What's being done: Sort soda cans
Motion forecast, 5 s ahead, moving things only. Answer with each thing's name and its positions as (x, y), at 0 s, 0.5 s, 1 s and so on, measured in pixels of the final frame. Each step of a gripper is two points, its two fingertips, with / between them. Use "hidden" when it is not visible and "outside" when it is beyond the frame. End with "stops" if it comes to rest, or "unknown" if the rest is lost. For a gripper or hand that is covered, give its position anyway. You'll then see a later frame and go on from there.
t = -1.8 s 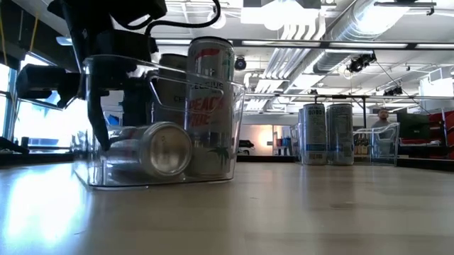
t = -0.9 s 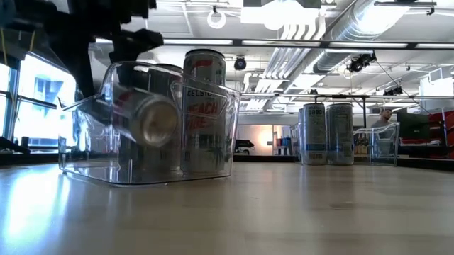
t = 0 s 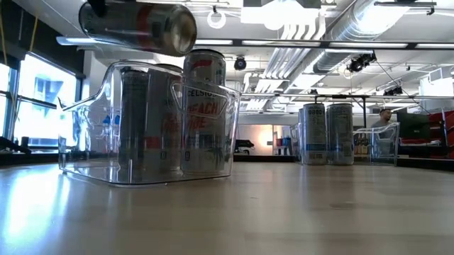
white Celsius Peach Vibe can: (138, 26) (142, 32) (140, 8) (160, 7) (169, 8) (171, 9) (174, 10) (178, 11) (185, 12) (196, 6) (207, 11)
robot's left gripper: (132, 24)/(110, 19) (136, 23)/(113, 23) outside outside outside outside outside outside outside outside (134, 1)/(124, 10)
robot's right gripper: outside outside outside outside/(177, 6) outside/(197, 2) outside/(190, 19) (174, 6)/(189, 19) (168, 27)/(183, 34) (170, 26)/(183, 32) (192, 22)/(206, 24) (207, 21)/(218, 21)

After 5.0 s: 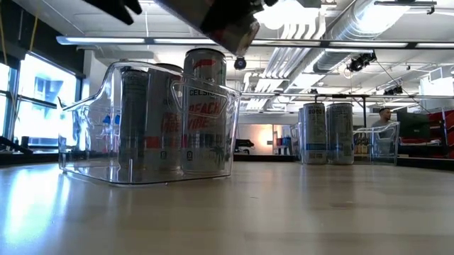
white Celsius Peach Vibe can: (207, 11) (206, 1) hidden hidden hidden hidden hidden hidden hidden (108, 4) (113, 21)
robot's left gripper: (134, 1)/(124, 10) (140, 29)/(123, 45) outside outside outside outside outside outside outside outside (138, 18)/(138, 2)
robot's right gripper: (207, 21)/(218, 21) outside outside outside outside outside outside outside outside outside outside

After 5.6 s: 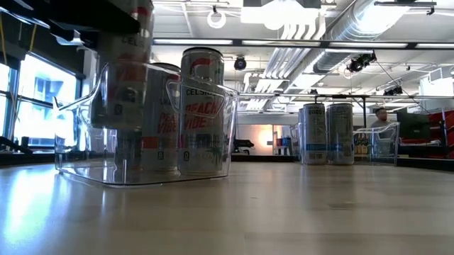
white Celsius Peach Vibe can: (124, 58) (142, 88) (149, 98) (153, 105) stops
white Celsius Peach Vibe can: (133, 119) (133, 119) (133, 119) (133, 119) (132, 119) (132, 118) (132, 118) (132, 117) (132, 117) (133, 117) (116, 98)
robot's left gripper: (150, 40)/(142, 26) (174, 66)/(163, 56) (177, 73)/(162, 58) (175, 43)/(159, 20) (147, 8)/outside (140, 46)/(128, 40) (145, 75)/(137, 72) (147, 78)/(136, 72) (138, 81)/(124, 74) (145, 96)/(131, 91) (118, 89)/(104, 80)

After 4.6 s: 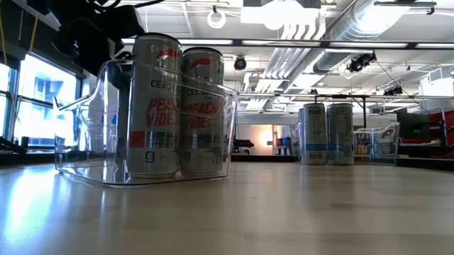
white Celsius Peach Vibe can: (155, 106) (155, 106) (158, 106) (161, 106) (161, 106) (161, 106) (176, 106) (191, 107) (202, 111) (208, 116) (209, 116)
white Celsius Peach Vibe can: (201, 111) (201, 111) (203, 111) (204, 111) (204, 111) (204, 111) (221, 111) (237, 111) (246, 113) (247, 117) (249, 117)
white Celsius Peach Vibe can: (133, 117) (113, 95) (116, 98) (126, 110) (126, 110) (126, 110) hidden hidden hidden hidden hidden
clear plastic bin: (145, 127) (145, 127) (146, 127) (148, 127) (148, 127) (148, 127) (175, 128) (202, 128) (219, 131) (220, 133) (221, 133)
robot's left gripper: (143, 97)/(129, 93) (116, 82)/(100, 71) (143, 79)/(122, 70) (148, 61)/(122, 46) (112, 24)/outside (50, 51)/(27, 39) (76, 141)/(73, 144) (147, 135)/(149, 136) (163, 129)/(164, 130) (137, 119)/(138, 120) (137, 120)/(138, 120)
robot's right gripper: outside outside outside outside outside (198, 70)/(192, 70) (205, 96)/(202, 96) (220, 89)/(219, 90) (225, 103)/(225, 103) (237, 119)/(237, 119) (236, 91)/(235, 94)

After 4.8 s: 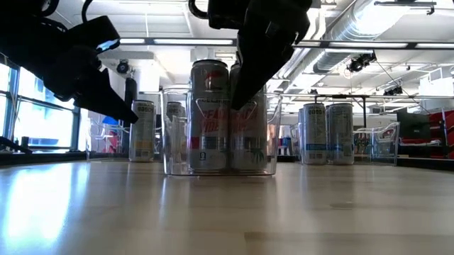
white Celsius Peach Vibe can: (209, 116) (209, 116) (212, 116) (220, 117) (226, 118) (226, 118) (229, 123) (227, 127) (228, 129) (230, 130) (232, 130)
white Celsius Peach Vibe can: (249, 117) (249, 117) (252, 117) (258, 117) (263, 118) (263, 118) (262, 122) (256, 127) (255, 129) stops
clear plastic bin: (221, 133) (221, 133) (224, 133) (232, 133) (236, 134) (236, 134) (237, 137) (235, 139) (235, 140) (236, 140) (239, 141)
robot's left gripper: (136, 120)/(137, 120) (135, 119)/(136, 120) (145, 137)/(147, 137) (180, 158)/(183, 160) (169, 145)/(171, 147) (169, 127)/(169, 127) (189, 140)/(189, 140) (196, 137)/(196, 137) (196, 140)/(196, 140) (191, 145)/(191, 145) (205, 145)/(206, 145)
robot's right gripper: (236, 106)/(236, 106) (254, 66)/(250, 68) (319, 101)/(317, 103) (300, 124)/(303, 128) (300, 128)/(304, 130) (295, 127)/(296, 128) (272, 136)/(272, 136) (267, 139)/(267, 139) (266, 140)/(266, 140) (270, 130)/(270, 130) (259, 146)/(259, 146)

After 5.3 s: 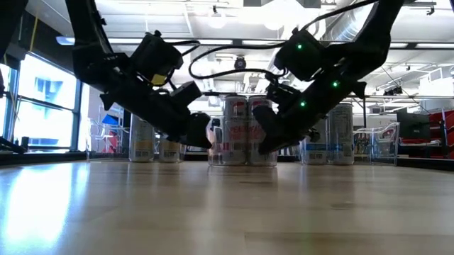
white and yellow Celsius can: (143, 131) (143, 131) (143, 131) (143, 131) (144, 131) (145, 131) (145, 131) (157, 141) (141, 143) (134, 143) (132, 142)
white and yellow Celsius can: (171, 132) (171, 132) (171, 132) (171, 132) (171, 132) (171, 132) (170, 131) (185, 127) (176, 119) (172, 116) (171, 115)
white and yellow Celsius can: hidden hidden hidden hidden hidden hidden (126, 129) (119, 149) (106, 149) (100, 149) (99, 149)
white and yellow Celsius can: (175, 133) (175, 133) (175, 133) (175, 133) (175, 133) (175, 133) hidden (192, 130) (195, 124) stops
robot's left gripper: (209, 147)/(209, 147) (183, 152)/(183, 152) (148, 104)/(150, 105) (171, 105)/(176, 111) (170, 129)/(175, 134) (175, 132)/(176, 133) (179, 133)/(180, 133) (186, 131)/(186, 131) (165, 130)/(164, 130) (156, 127)/(151, 127) (158, 111)/(138, 101)
robot's right gripper: (259, 153)/(259, 153) (261, 138)/(261, 138) (252, 97)/(252, 98) (254, 58)/(253, 62) (254, 59)/(253, 63) (254, 59)/(253, 63) (254, 59)/(253, 64) (253, 56)/(252, 60) (246, 49)/(245, 53) (204, 73)/(203, 74) (207, 81)/(203, 79)

